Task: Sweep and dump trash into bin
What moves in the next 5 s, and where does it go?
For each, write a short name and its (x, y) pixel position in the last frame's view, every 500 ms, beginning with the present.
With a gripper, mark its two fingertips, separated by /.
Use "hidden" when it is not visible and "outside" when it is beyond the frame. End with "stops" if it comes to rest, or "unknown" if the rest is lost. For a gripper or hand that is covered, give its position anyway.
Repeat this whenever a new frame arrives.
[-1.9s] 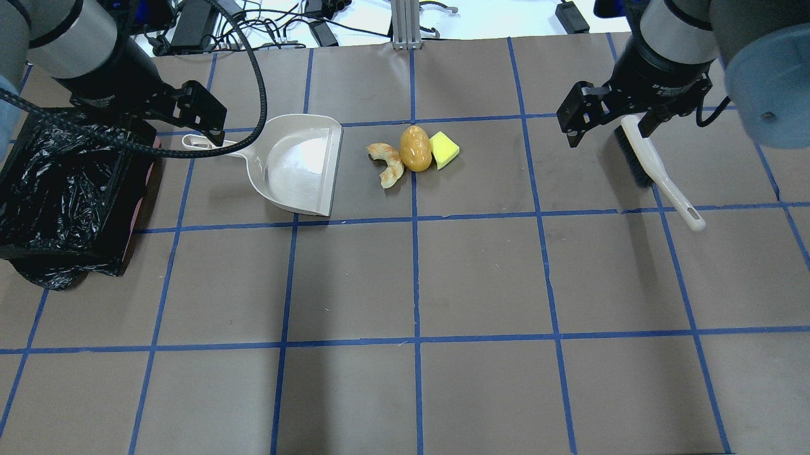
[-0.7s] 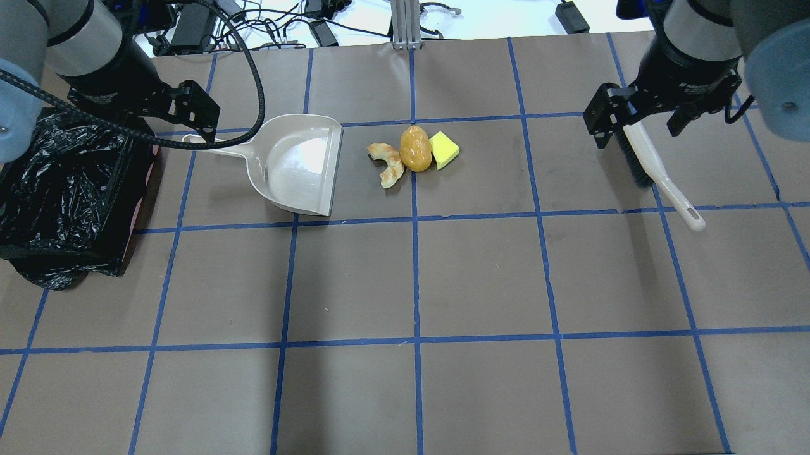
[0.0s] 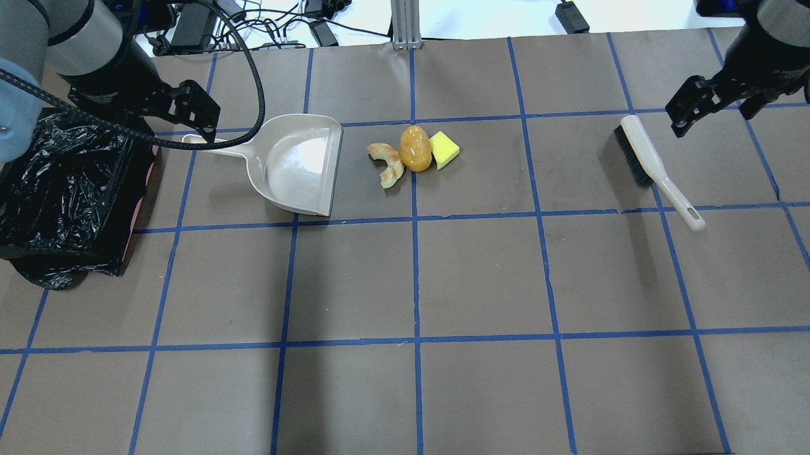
white brush with black bristles: (653, 167) (653, 167) (653, 167) (653, 167) (653, 167) (653, 167) (653, 167) (648, 169) (642, 171) (616, 159) (589, 147)
robot's left gripper: (149, 135)/(212, 138) (149, 135)/(211, 137) (153, 141)/(214, 143) (155, 144)/(216, 146) (159, 146)/(219, 149) (158, 146)/(219, 149) (159, 146)/(219, 149) (159, 146)/(220, 149) (159, 145)/(219, 148) (155, 119)/(211, 132) (166, 104)/(194, 134)
robot's right gripper: (678, 132)/(741, 116) (689, 143)/(741, 124) (675, 168)/(720, 151) (665, 184)/(706, 171) (659, 199)/(700, 187) (658, 206)/(694, 196) (659, 212)/(688, 204) (664, 213)/(679, 209) (666, 213)/(678, 210) (655, 197)/(668, 195) (600, 188)/(613, 187)

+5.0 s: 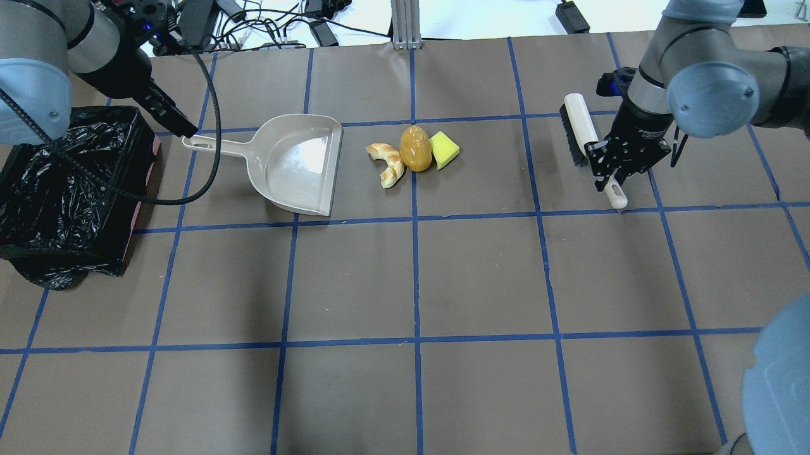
white brush with black bristles: (589, 147) (551, 144) (530, 148) (509, 150) (495, 152) (484, 156) (474, 158) (463, 160) (452, 162) (440, 164) (413, 163)
curved croissant: (387, 164) (387, 164) (387, 164) (387, 164) (387, 164) (387, 164) (387, 164) (385, 165) (379, 166) (373, 168) (357, 177)
orange-brown potato: (415, 148) (415, 148) (415, 148) (415, 148) (415, 148) (415, 148) (415, 148) (413, 148) (405, 148) (397, 148) (380, 155)
yellow sponge piece: (444, 149) (444, 149) (444, 149) (444, 149) (444, 149) (444, 149) (443, 149) (440, 149) (432, 147) (423, 146) (397, 145)
robot's left gripper: (166, 104)/(194, 134) (177, 95)/(181, 136) (193, 116)/(185, 153) (204, 126)/(195, 161) (213, 133)/(205, 166) (216, 138)/(209, 166) (217, 145)/(213, 163) (217, 148)/(214, 160) (219, 144)/(216, 156) (225, 142)/(222, 154) (226, 142)/(223, 154)
robot's right gripper: (600, 188)/(613, 187) (556, 186)/(570, 186) (536, 189)/(550, 189) (511, 192)/(525, 193) (495, 193)/(508, 194) (486, 197)/(499, 197) (474, 200)/(487, 201) (461, 203)/(474, 204) (452, 206)/(465, 207) (434, 206)/(447, 208) (404, 205)/(416, 207)

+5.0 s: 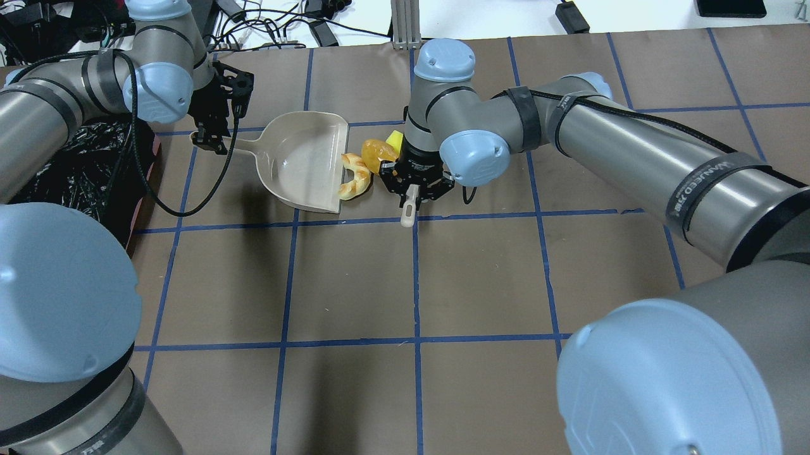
beige dustpan: (291, 159) (291, 159) (291, 159) (290, 160) (290, 161) (290, 161) (290, 161) (290, 161) (286, 158) (274, 147) (248, 129)
white brush with black bristles: (413, 163) (386, 164) (356, 164) (332, 164) (329, 154) (334, 144) (321, 143) (309, 136) (344, 121) (450, 111) (532, 115)
curved croissant: (357, 177) (334, 175) (310, 176) (293, 180) (287, 181) (287, 181) (287, 182) (287, 182) (285, 178) (275, 169) (248, 153)
orange-brown potato: (380, 155) (365, 159) (341, 166) (318, 173) (312, 176) (313, 177) (318, 179) (320, 179) (316, 175) (303, 164) (275, 147)
yellow sponge piece: (397, 145) (375, 146) (345, 148) (321, 148) hidden hidden (324, 155) (324, 155) (323, 152) (311, 142) (283, 122)
robot's left gripper: (226, 142)/(223, 154) (225, 142)/(222, 154) (225, 142)/(222, 154) (225, 142)/(222, 154) (225, 144)/(221, 156) (225, 144)/(221, 156) (225, 145)/(222, 157) (226, 146)/(223, 158) (221, 142)/(218, 155) (208, 137)/(205, 150) (189, 128)/(187, 142)
robot's right gripper: (404, 205)/(416, 207) (377, 206)/(390, 210) (346, 206)/(358, 210) (316, 206)/(329, 211) (307, 191)/(319, 197) (321, 184)/(334, 190) (299, 184)/(312, 191) (278, 170)/(291, 178) (323, 156)/(336, 165) (433, 148)/(448, 153) (532, 147)/(547, 148)

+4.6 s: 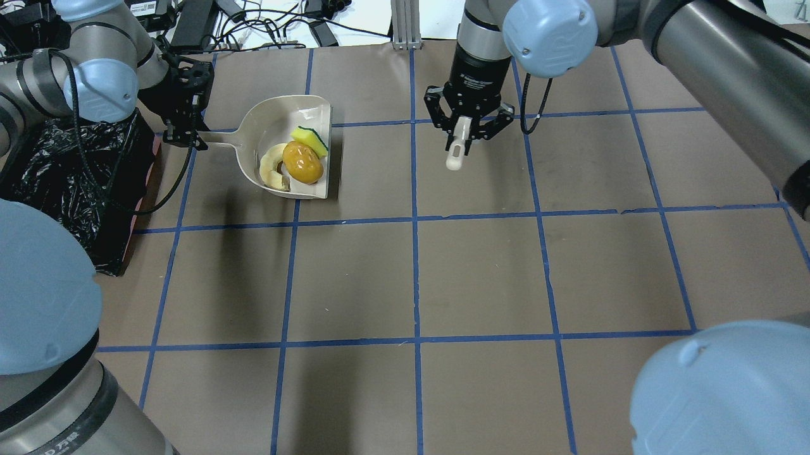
beige dustpan: (272, 145) (243, 126) (213, 107) (169, 101) (111, 106) (53, 131) (24, 150) (5, 169) (6, 190) (7, 197) (9, 196)
white brush with black bristles: (468, 110) (544, 116) (618, 124) (639, 141) (647, 146) (652, 150) (650, 155) (649, 158) stops
curved croissant: (273, 167) (243, 151) (213, 135) (174, 129) (115, 133) (56, 158) (23, 178) (1, 192) hidden hidden hidden
orange-brown potato: (301, 162) (269, 144) (237, 127) (195, 118) (135, 120) (78, 145) (42, 166) (14, 190) (4, 217) stops
yellow sponge piece: (309, 140) (278, 119) (246, 98) (202, 87) (142, 89) (84, 114) (46, 133) (19, 155) (12, 182) stops
robot's left gripper: (206, 136)/(204, 149) (183, 128)/(181, 141) (141, 126)/(140, 139) (101, 130)/(101, 143) (34, 142)/(34, 154) outside outside outside outside outside outside
robot's right gripper: (451, 148)/(465, 152) (545, 148)/(560, 149) (625, 164)/(639, 164) (649, 182)/(663, 183) (660, 188)/(674, 188) (664, 192)/(678, 191) (661, 197)/(675, 197) (661, 199)/(674, 199) (655, 197)/(682, 196) (651, 183)/(699, 180) (669, 133)/(724, 129)

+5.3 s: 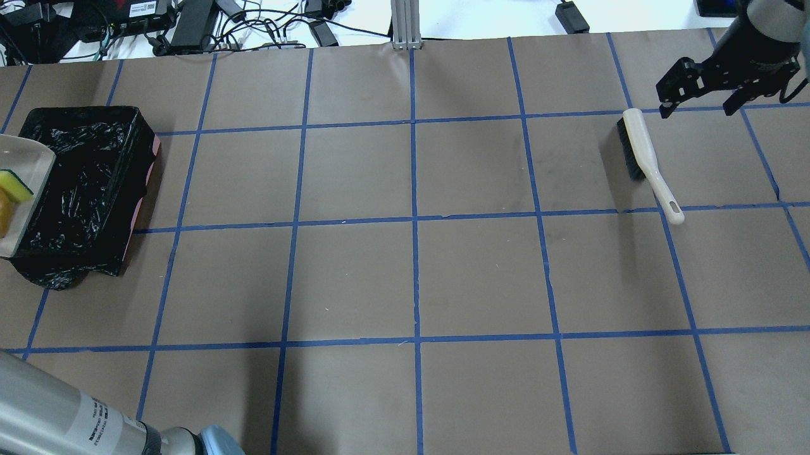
beige dustpan: (10, 195) (10, 187) (10, 176) (13, 167) (18, 160) (34, 142) (86, 104) (178, 88) (245, 106) (267, 146) (276, 164)
curved croissant: hidden hidden (16, 182) (32, 188) (63, 201) (86, 210) stops
orange-brown potato: (0, 212) (1, 202) (51, 214) (81, 223) stops
yellow sponge piece: (13, 186) (16, 180) (46, 185) (69, 189) (80, 191) (87, 192) stops
robot's left gripper: outside outside outside outside outside outside outside (94, 83)/(91, 99) (173, 102)/(172, 116) (200, 136)/(196, 148) (211, 152)/(207, 164)
robot's right gripper: (664, 114)/(723, 111) (580, 118)/(639, 113) (558, 122)/(617, 115) (560, 113)/(622, 106) (561, 114)/(623, 107) (562, 119)/(624, 112) stops

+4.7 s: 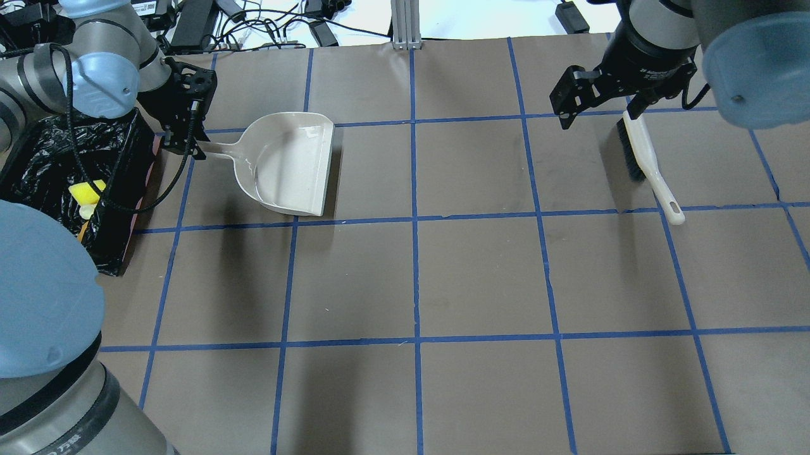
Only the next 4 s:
robot's left gripper: (206, 147)/(202, 159) (215, 154)/(211, 166) (217, 147)/(211, 165) (206, 112)/(202, 149) (203, 74)/(221, 111) (199, 79)/(249, 98) (171, 118)/(233, 124) (168, 123)/(231, 125) (167, 123)/(231, 124)

